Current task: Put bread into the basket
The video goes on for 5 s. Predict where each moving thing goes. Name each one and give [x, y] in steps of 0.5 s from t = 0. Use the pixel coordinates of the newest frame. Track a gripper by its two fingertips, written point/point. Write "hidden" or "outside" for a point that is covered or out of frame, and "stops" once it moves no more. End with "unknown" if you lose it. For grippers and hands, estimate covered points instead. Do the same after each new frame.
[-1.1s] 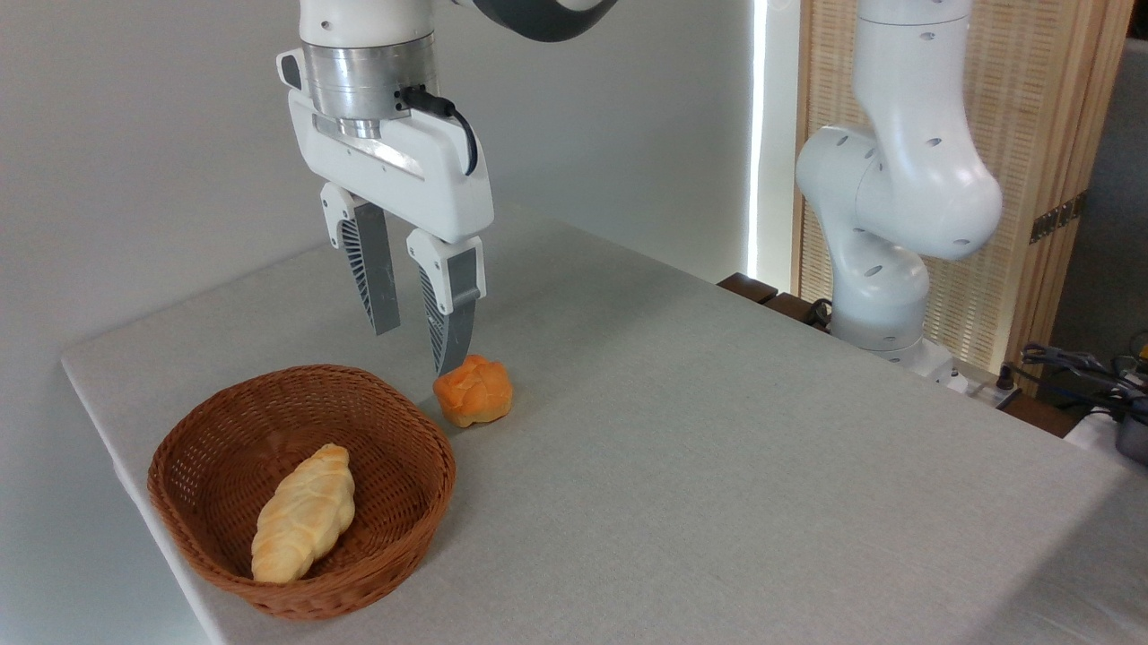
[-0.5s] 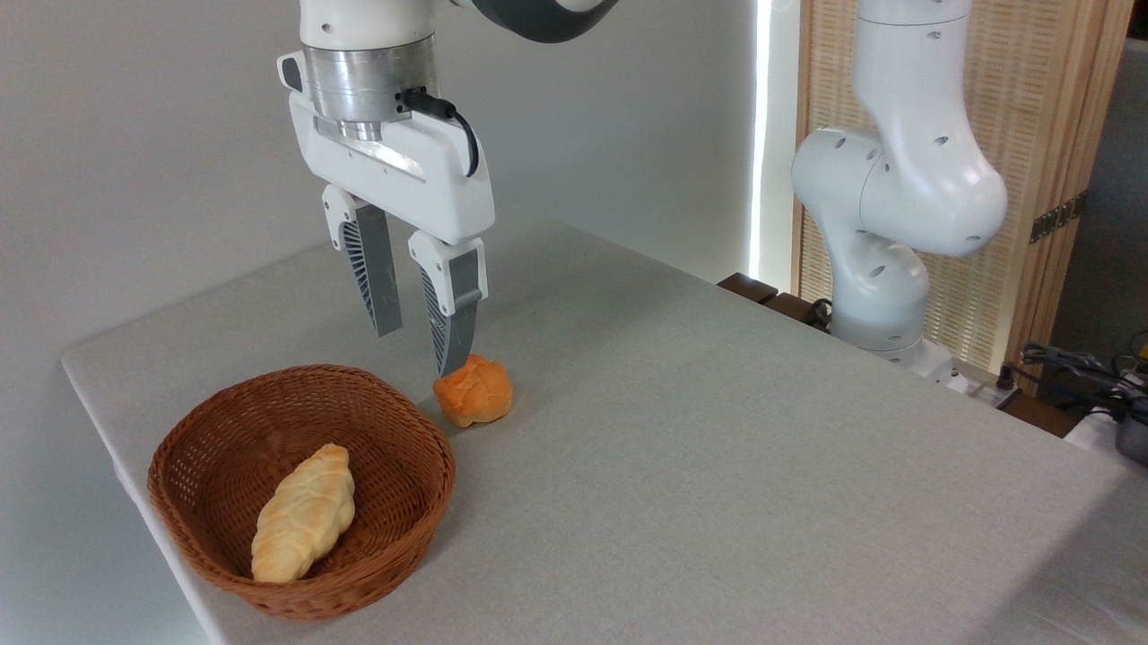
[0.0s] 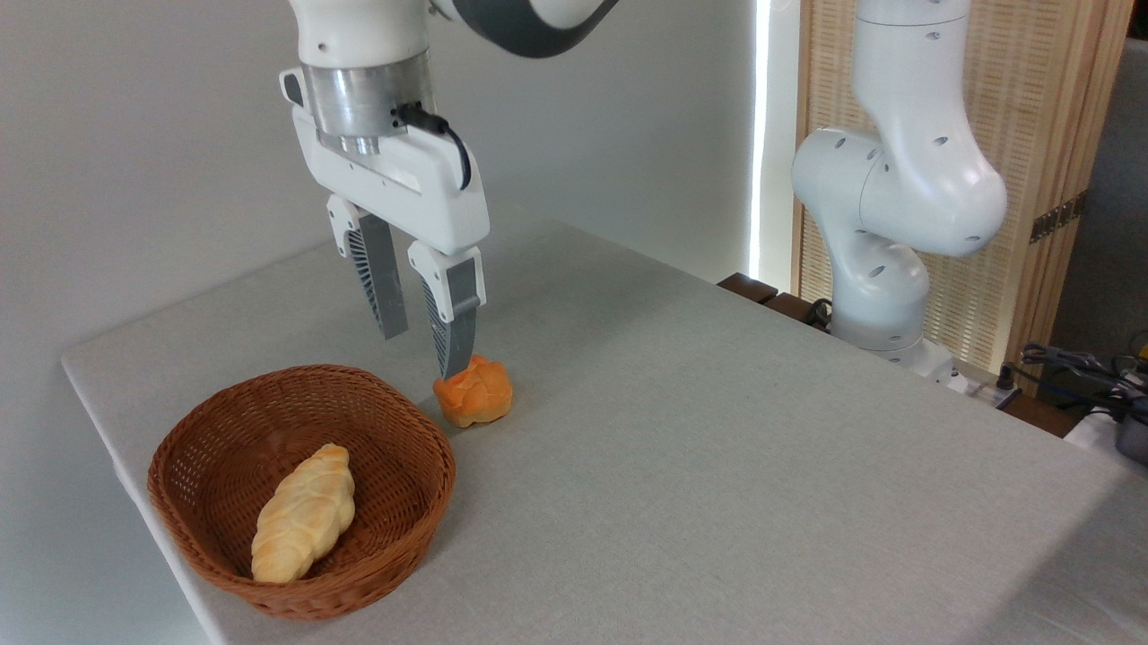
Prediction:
orange muffin-shaped bread: [474, 391] [474, 391] [474, 391] [474, 391] [474, 389] [474, 364] [409, 342] [326, 416] [350, 441] [373, 444] [373, 444]
robot gripper: [396, 335]/[454, 376] [425, 344]/[474, 384] [449, 355]/[490, 395] [451, 377]/[490, 415] [459, 389]/[484, 414] [457, 362]/[483, 387] [386, 339]/[418, 366] [303, 410]/[335, 441] [283, 408]/[334, 460] [328, 351]/[380, 400] [352, 338]/[409, 382]

